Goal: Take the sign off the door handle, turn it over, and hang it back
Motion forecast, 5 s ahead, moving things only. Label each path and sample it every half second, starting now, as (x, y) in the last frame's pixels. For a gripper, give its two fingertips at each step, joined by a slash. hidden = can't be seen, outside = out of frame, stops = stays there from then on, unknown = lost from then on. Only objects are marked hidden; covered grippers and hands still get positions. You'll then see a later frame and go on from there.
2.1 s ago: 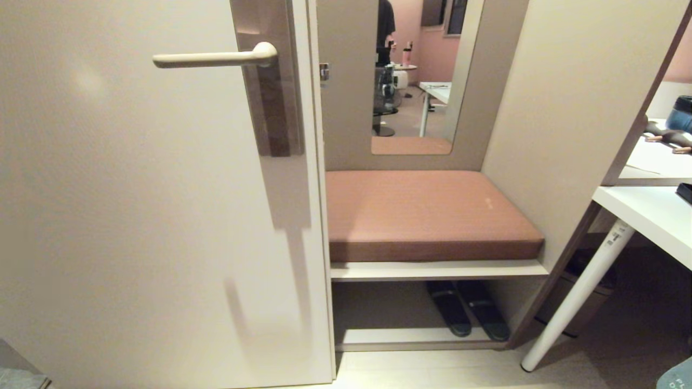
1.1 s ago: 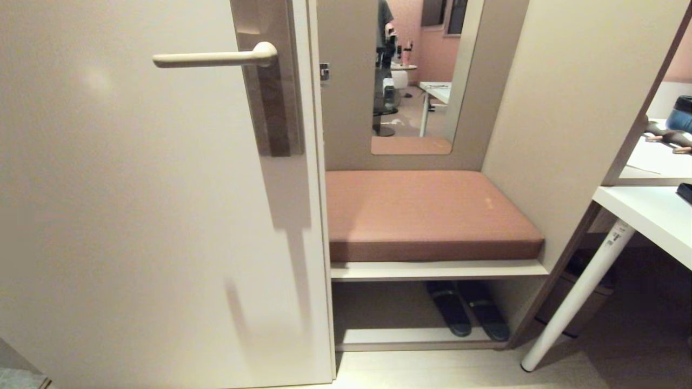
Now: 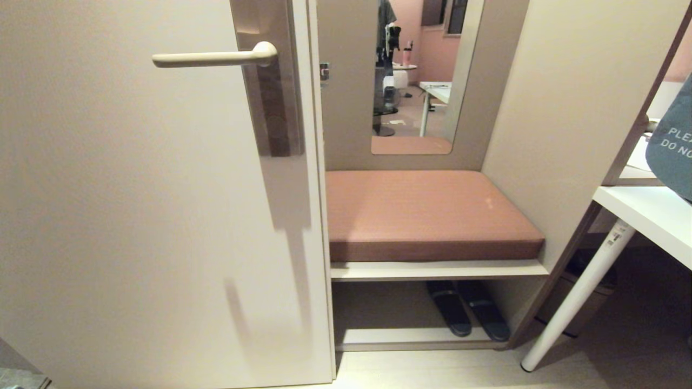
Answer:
blue and white door hanger sign: (691, 117) (659, 83) (584, 56) (500, 76) (459, 97) (445, 114) (431, 124) (408, 119) (379, 119) (363, 142) (363, 157)
robot's left gripper: (21, 388)/outside (108, 280)/(108, 281) (229, 223)/(230, 224) (286, 215)/(287, 216) (308, 213)/(308, 213) (308, 204)/(322, 222) (315, 194)/(339, 226) (338, 211)/(366, 253) (356, 207)/(389, 251) (369, 218)/(405, 274) (372, 237)/(399, 314)
robot's right gripper: outside (674, 96)/(674, 96) (578, 64)/(578, 64) (480, 87)/(480, 86) (444, 120)/(444, 119) (439, 126)/(439, 126) (424, 147)/(424, 146) (402, 136)/(402, 135) (372, 140)/(372, 139) (354, 167)/(354, 167) (359, 186)/(359, 185)

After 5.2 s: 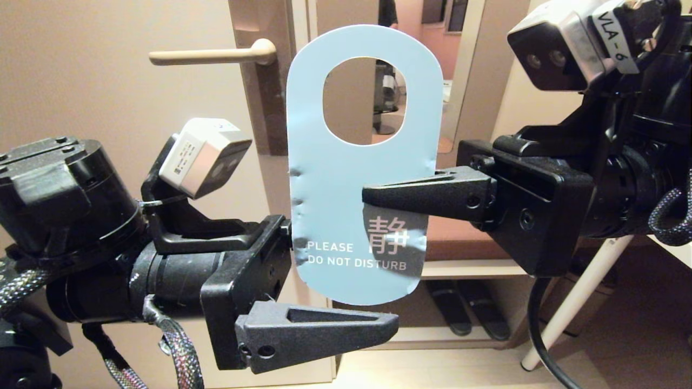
blue and white door hanger sign: (363, 163) (349, 175) (348, 189) (347, 197) (344, 184) (343, 179) (341, 177) (312, 175) (284, 173) (205, 178) (151, 180)
robot's left gripper: (374, 242)/(398, 325) (375, 243)/(400, 330) (375, 245)/(400, 334) (374, 247)/(398, 338) (372, 258)/(389, 333) (379, 286)/(380, 289) (380, 285)/(380, 288) (376, 283)/(377, 286) (329, 260)/(329, 262) (262, 255)/(262, 256) (214, 254)/(214, 256)
robot's right gripper: (358, 189)/(358, 188) (346, 204)/(346, 203) (346, 215)/(346, 213) (345, 220)/(345, 219) (342, 205)/(342, 203) (342, 205)/(342, 203) (343, 221)/(344, 208) (351, 237)/(353, 189) (410, 239)/(405, 186) (471, 273)/(474, 232) (539, 278)/(539, 277)

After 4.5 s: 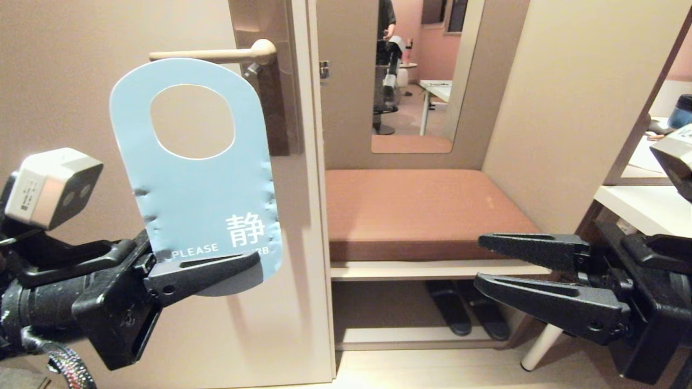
blue and white door hanger sign: (199, 178) (147, 180) (120, 185) (112, 194) (103, 197) (93, 194) (83, 187) (78, 174) (87, 155) (93, 136) (98, 118)
robot's left gripper: (257, 256)/(258, 257) (212, 253)/(212, 255) (200, 261)/(200, 262) (197, 271)/(197, 273) (192, 271)/(191, 273) (189, 272)/(189, 274) (181, 276)/(181, 278) (175, 250)/(175, 252) (169, 218)/(170, 219) (151, 190)/(153, 190) (137, 173)/(139, 173)
robot's right gripper: (475, 274)/(479, 235) (544, 282)/(545, 282) (622, 313)/(623, 313) (688, 363)/(689, 363) outside outside outside outside outside stops

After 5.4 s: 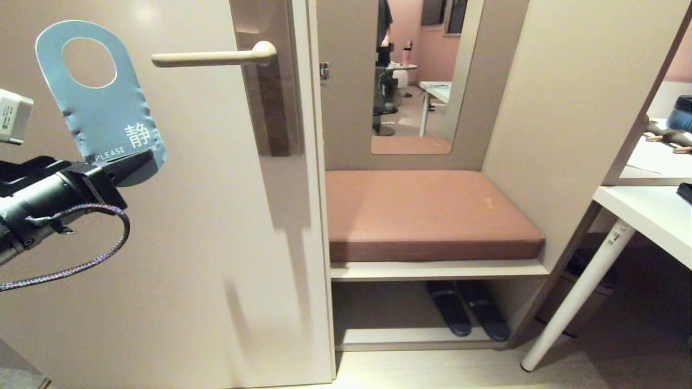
blue and white door hanger sign: (103, 103) (116, 100) (129, 98) (140, 96) (153, 97) (169, 97) (188, 97) (205, 98) (218, 100) (232, 102) (230, 107)
robot's left gripper: (148, 156)/(149, 157) (158, 153)/(159, 154) (163, 150)/(165, 150) (177, 147)/(179, 147) (190, 147)/(192, 147) (196, 147)/(198, 147) (215, 148)/(216, 148) (221, 147)/(223, 147) (238, 152)/(240, 153) (250, 150)/(252, 151) (248, 151)/(266, 156)

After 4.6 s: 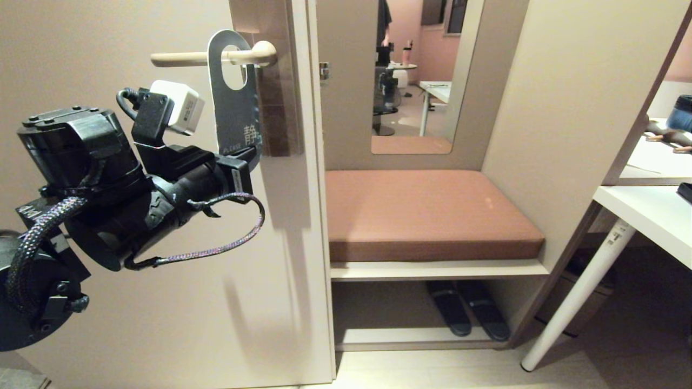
blue and white door hanger sign: (235, 103) (230, 107) (228, 107) (229, 107) (229, 107) (229, 107) (234, 106) (250, 105) (263, 104) (274, 100) (271, 101)
robot's left gripper: (251, 151)/(253, 151) (245, 151)/(271, 157) (232, 150)/(280, 161) (187, 168)/(247, 182) (177, 170)/(208, 177) (193, 150)/(195, 150) (224, 118)/(226, 119) (251, 117)/(252, 118) (260, 114)/(261, 114) (281, 110)/(283, 110) (288, 112)/(289, 112)

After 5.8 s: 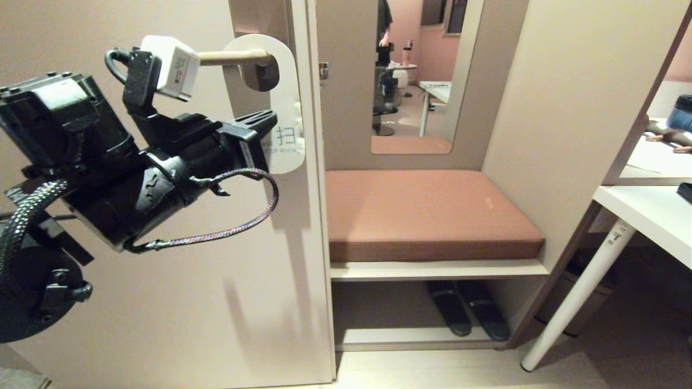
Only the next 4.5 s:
robot's left gripper: (272, 118)/(273, 119) (205, 141)/(207, 141) (122, 186)/(124, 186) (52, 279)/(54, 279) (35, 376)/(37, 376) outside outside stops

